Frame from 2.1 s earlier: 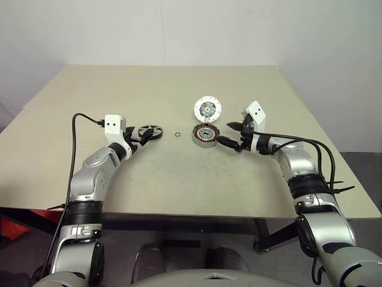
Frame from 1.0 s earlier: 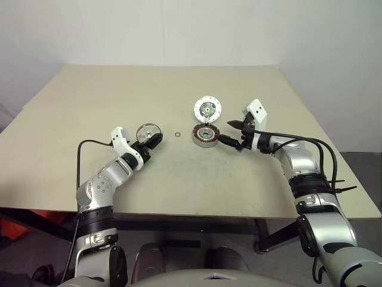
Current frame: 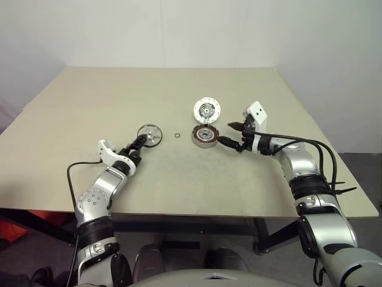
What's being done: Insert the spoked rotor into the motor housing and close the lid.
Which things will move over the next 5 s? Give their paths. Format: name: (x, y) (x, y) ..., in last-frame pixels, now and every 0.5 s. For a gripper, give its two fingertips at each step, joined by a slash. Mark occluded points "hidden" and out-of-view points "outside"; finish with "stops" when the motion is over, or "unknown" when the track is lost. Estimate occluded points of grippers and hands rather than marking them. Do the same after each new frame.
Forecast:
spoked rotor: (150, 136) (151, 136) (151, 136) (152, 134) (152, 134) (153, 133) (153, 133) (151, 128) (145, 122) (141, 121) (149, 120)
left gripper: (146, 135)/(143, 138) (143, 130)/(141, 135) (149, 127)/(147, 134) (155, 129)/(153, 134) (154, 130)/(152, 134) (153, 131)/(152, 134) (153, 132)/(152, 135) (150, 129)/(149, 132) (143, 124)/(143, 127) (139, 123)/(139, 126) (147, 123)/(147, 126)
right gripper: (217, 138)/(227, 124) (217, 138)/(228, 124) (217, 137)/(228, 123) (216, 136)/(228, 122) (216, 136)/(228, 123) (217, 137)/(228, 123) (217, 136)/(228, 123) (201, 135)/(214, 123) (181, 140)/(193, 128) (168, 141)/(182, 129) (177, 124)/(192, 112)

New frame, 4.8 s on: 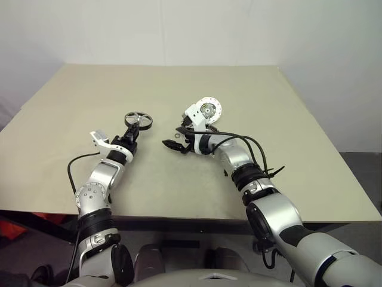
spoked rotor: (138, 121) (164, 120) (211, 126) (217, 127) (224, 144) (234, 154) (236, 162) (224, 158) (220, 160) (224, 175) (227, 184)
round silver motor lid: (208, 110) (208, 110) (208, 110) (209, 110) (212, 110) (225, 113) stops
left gripper: (137, 123)/(137, 126) (162, 122)/(162, 125) (207, 126)/(206, 129) (212, 127)/(212, 130) (220, 144)/(219, 146) (230, 154)/(229, 156) (231, 161)/(231, 164) (229, 148)/(226, 154) (226, 142)/(223, 150) (224, 143)/(220, 152) (214, 137)/(212, 144)
right gripper: (162, 141)/(175, 129) (199, 99)/(216, 87) (215, 106)/(232, 99) (215, 105)/(233, 97) (216, 105)/(234, 96) (217, 107)/(232, 104) (217, 108)/(231, 106) (214, 102)/(230, 95) (210, 96)/(228, 86) (209, 94)/(228, 83) (202, 100)/(220, 89)

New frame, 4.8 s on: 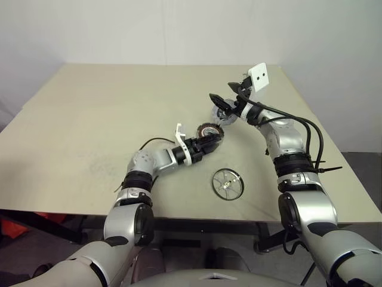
left gripper: (221, 136)/(219, 143) (204, 138)/(202, 145) (187, 141)/(185, 146) (181, 140)/(178, 144) (187, 135)/(180, 136) (190, 132)/(180, 130) (184, 134)/(176, 132) (187, 136)/(178, 133) (185, 138)/(177, 135) (181, 140)/(175, 138) (181, 140)/(177, 138)
right gripper: (209, 94)/(228, 83) (191, 110)/(208, 99) (173, 126)/(189, 114) (175, 121)/(191, 110) (197, 91)/(216, 82) (214, 68)/(235, 60) stops

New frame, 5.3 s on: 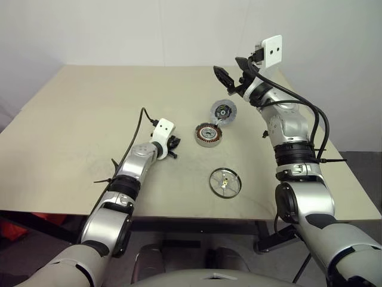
motor housing with copper coils: (209, 135) (209, 135) (209, 135) (209, 135) (209, 135) (209, 135) (209, 135) (211, 135) (211, 136) (207, 137) (181, 145)
left gripper: (180, 139)/(178, 138) (178, 139)/(176, 138) (173, 140)/(170, 139) (172, 140)/(169, 139) (171, 140)/(169, 139) (171, 140)/(169, 139) (171, 140)/(169, 139) (171, 140)/(169, 139) (171, 141)/(168, 139) (170, 141)/(168, 140) (165, 141)/(163, 139)
right gripper: (214, 66)/(235, 57) (209, 81)/(230, 70) (202, 124)/(216, 107) (207, 144)/(210, 123) (206, 151)/(207, 133) (208, 142)/(209, 132) (210, 142)/(210, 133) (209, 143)/(211, 135) (210, 144)/(211, 136) (205, 145)/(207, 138) (181, 154)/(183, 148)

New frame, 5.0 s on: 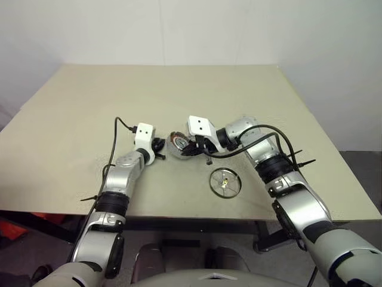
motor housing with copper coils: (181, 145) (180, 155) stops
left gripper: (165, 141)/(163, 139) (136, 131)/(134, 130) (164, 139)/(162, 138) (173, 144)/(171, 143) (181, 149)/(180, 147) (182, 151)/(180, 149) (186, 151)/(184, 149) (188, 154)/(186, 151) (185, 153)/(182, 151) (185, 153)/(180, 149) (184, 151)/(173, 143)
right gripper: (181, 154)/(183, 148) (177, 157)/(178, 153) (177, 140)/(178, 127) (194, 127)/(197, 116) (211, 114)/(216, 105) (210, 114)/(216, 105) (211, 115)/(217, 105) (211, 115)/(217, 105) (210, 115)/(216, 105) (210, 115)/(216, 105) (207, 116)/(212, 107)

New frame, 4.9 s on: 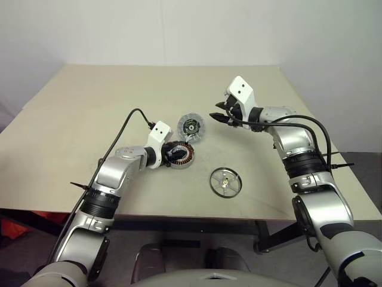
left gripper: (187, 152)/(176, 144) (171, 145)/(160, 139) (156, 138)/(144, 134) (146, 134)/(134, 131) (145, 134)/(133, 132) (143, 135)/(131, 133) (142, 135)/(130, 133) (142, 135)/(130, 133) (144, 135)/(132, 133) (149, 136)/(137, 134) (156, 139)/(145, 137)
right gripper: (209, 114)/(215, 105) (197, 125)/(202, 118) (185, 135)/(189, 132) (176, 144)/(179, 142) (175, 141)/(177, 140) (174, 139)/(176, 138) (175, 142)/(178, 140) (174, 149)/(176, 147) (181, 134)/(183, 132) (223, 142)/(225, 139) (250, 172)/(255, 167)

